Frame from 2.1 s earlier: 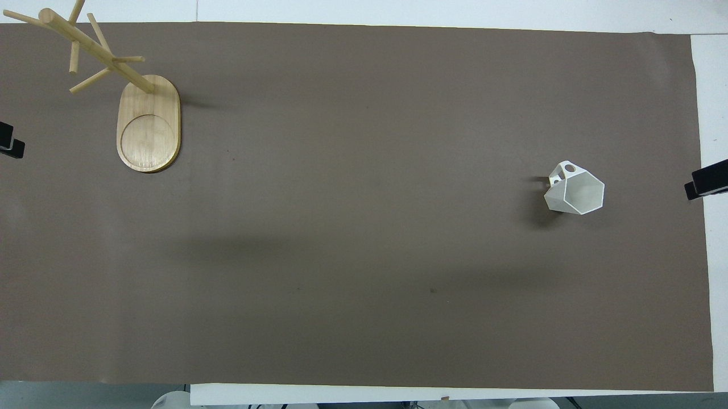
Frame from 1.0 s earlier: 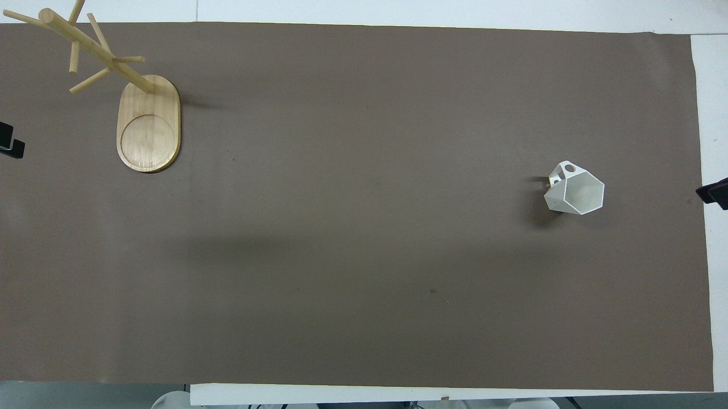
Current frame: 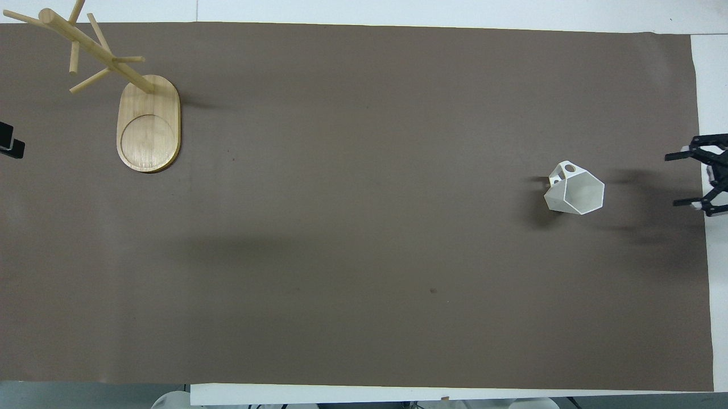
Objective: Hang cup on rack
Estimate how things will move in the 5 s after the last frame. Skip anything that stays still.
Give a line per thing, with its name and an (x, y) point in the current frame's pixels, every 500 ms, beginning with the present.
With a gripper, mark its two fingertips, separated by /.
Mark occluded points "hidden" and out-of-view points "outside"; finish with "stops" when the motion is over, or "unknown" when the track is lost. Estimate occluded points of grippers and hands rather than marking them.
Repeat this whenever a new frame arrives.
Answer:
white hexagonal cup: (574, 190) (574, 190) (574, 190) (574, 190) (569, 183) (514, 160) (406, 142) (321, 150) (290, 160) stops
robot's left gripper: (14, 150)/outside (14, 150)/outside (14, 150)/outside (14, 150)/outside (14, 150)/outside (15, 150)/outside (63, 154)/outside (238, 163)/(179, 177) (269, 163)/(219, 185) (268, 154)/(225, 182) (281, 159)/(248, 186)
robot's right gripper: (659, 160)/(668, 201) (589, 181)/(598, 220) (570, 178)/(580, 217) (558, 176)/(568, 215) (546, 180)/(555, 212) (497, 141)/(505, 177) (383, 130)/(381, 165) (309, 143)/(301, 177) (285, 152)/(274, 186) stops

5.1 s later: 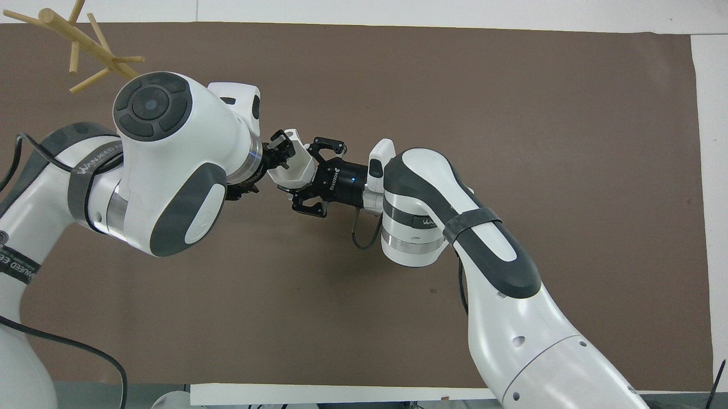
white hexagonal cup: (291, 160) (292, 160) (292, 153) (276, 120) (230, 85) (197, 68) (183, 67) (166, 72) (150, 77) (143, 78) (144, 79)
robot's left gripper: (282, 162)/(252, 186) (276, 178)/(274, 179) (276, 172)/(275, 174) (262, 149)/(260, 151) (207, 89)/(206, 91) (197, 86)/(197, 87) (177, 90)/(176, 91) (161, 93)/(161, 94) (143, 100)/(143, 102) (135, 105)/(133, 114) (123, 84)/(111, 126)
robot's right gripper: (289, 151)/(278, 185) (289, 151)/(277, 185) (299, 140)/(285, 182) (385, 109)/(378, 154) (516, 141)/(523, 183) (630, 149)/(624, 193) (709, 146)/(664, 180) outside/(689, 188) outside/(666, 184) outside/(670, 183) outside/(671, 185)

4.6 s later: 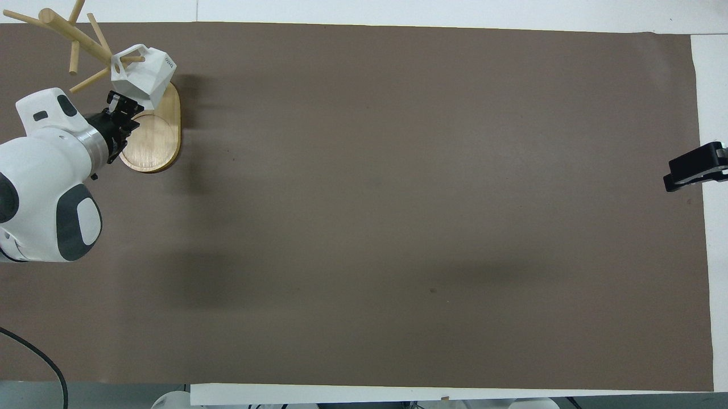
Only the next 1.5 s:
robot's left gripper: (135, 106)/(132, 120) (118, 81)/(106, 124) (73, 104)/(29, 142) (25, 147)/outside

